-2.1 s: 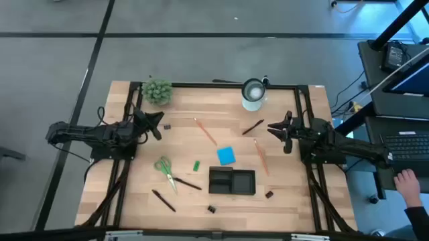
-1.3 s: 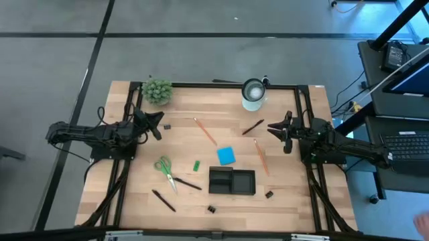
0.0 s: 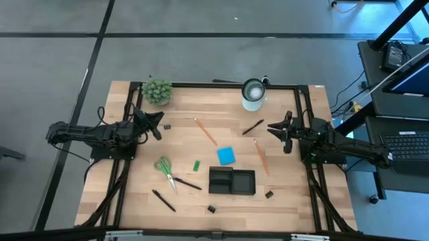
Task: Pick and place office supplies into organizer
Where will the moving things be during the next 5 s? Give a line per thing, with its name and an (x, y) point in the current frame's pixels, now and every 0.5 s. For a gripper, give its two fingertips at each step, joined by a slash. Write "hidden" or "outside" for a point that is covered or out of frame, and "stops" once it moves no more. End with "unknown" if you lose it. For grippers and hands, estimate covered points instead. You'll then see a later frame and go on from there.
robot's right gripper: (268, 130)/(268, 126) (268, 130)/(268, 126) (268, 130)/(268, 126) (268, 130)/(268, 126) (268, 130)/(268, 126) (268, 130)/(268, 126) (269, 131)/(269, 126) (273, 136)/(271, 131) (270, 158)/(267, 154) (263, 166)/(261, 162) (255, 169)/(255, 165)

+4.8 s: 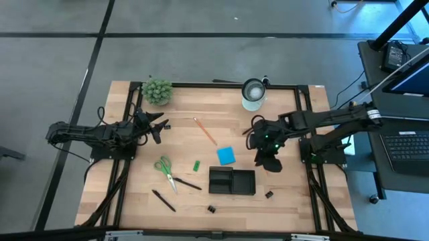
robot's right gripper: (257, 167)/(256, 163) (259, 176)/(258, 172) (273, 183)/(272, 179) (278, 189)/(277, 179) (278, 198)/(277, 188) (276, 200)/(275, 191) (273, 200)/(273, 192) (273, 200)/(273, 192) (273, 198)/(273, 194) stops

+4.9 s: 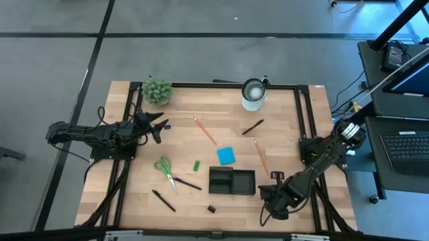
robot's right gripper: (272, 197)/(272, 197) (265, 181)/(265, 181) (240, 183)/(240, 183) (231, 187)/(231, 187) (229, 188)/(229, 188) (229, 188)/(229, 188) (229, 189)/(229, 188) (229, 191)/(229, 188) (232, 193)/(232, 191) (256, 160)/(257, 158) (262, 155)/(263, 153)

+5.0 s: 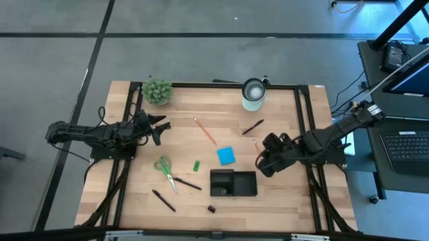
orange pencil: (261, 157) (261, 157) (261, 157) (261, 157) (261, 157) (261, 157) (261, 157) (261, 157) (261, 157) (256, 158) (251, 154)
robot's left gripper: (166, 117)/(170, 123) (166, 117)/(170, 123) (168, 119)/(171, 125) (168, 119)/(171, 125) (168, 119)/(171, 125) (168, 119)/(171, 125) (168, 119)/(171, 125) (168, 119)/(171, 125) (167, 119)/(171, 125) (168, 120)/(171, 127) (176, 128)/(178, 134)
robot's right gripper: (262, 155)/(263, 153) (268, 158)/(269, 157) (269, 168)/(271, 166) (267, 170)/(270, 167) (269, 171)/(274, 167) (268, 171)/(273, 167) (266, 175)/(271, 172) (265, 176)/(270, 173) (268, 177)/(271, 176) (269, 174)/(269, 174) (265, 168)/(265, 168)

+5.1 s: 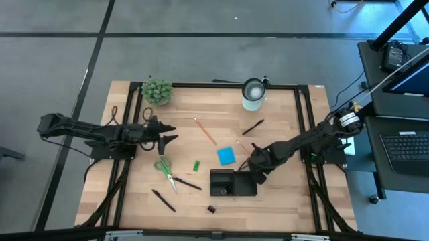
orange pencil: (250, 153) (246, 151) (244, 150) (243, 150) (243, 150) (243, 150) (243, 150) (243, 150) (243, 150) (241, 144) (236, 138)
robot's left gripper: (177, 129)/(179, 136) (194, 128)/(196, 136) (220, 132)/(220, 140) (229, 137)/(227, 144) (231, 137)/(228, 144) (231, 138)/(229, 143) (230, 137)/(229, 141) (230, 140)/(229, 141) (230, 140)/(229, 141) (228, 137)/(228, 137) (222, 131)/(221, 132)
robot's right gripper: (264, 166)/(264, 166) (261, 161)/(261, 161) (260, 160)/(260, 160) (260, 160)/(260, 160) (259, 160)/(259, 160) (259, 159)/(259, 159) (259, 159)/(259, 159) (259, 159)/(259, 159) (258, 160)/(259, 159) (252, 150)/(254, 146) (267, 136)/(270, 133)

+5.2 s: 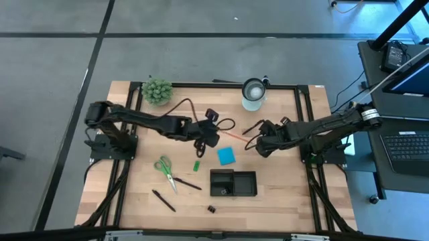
orange pencil: (234, 136) (219, 151) (214, 163) (214, 167) (215, 171) stops
robot's left gripper: (218, 128)/(218, 129) (204, 140)/(204, 141) (199, 153)/(199, 153) (203, 155)/(203, 155) (207, 160)/(207, 160) (209, 164)/(209, 164) (211, 163)/(210, 163) stops

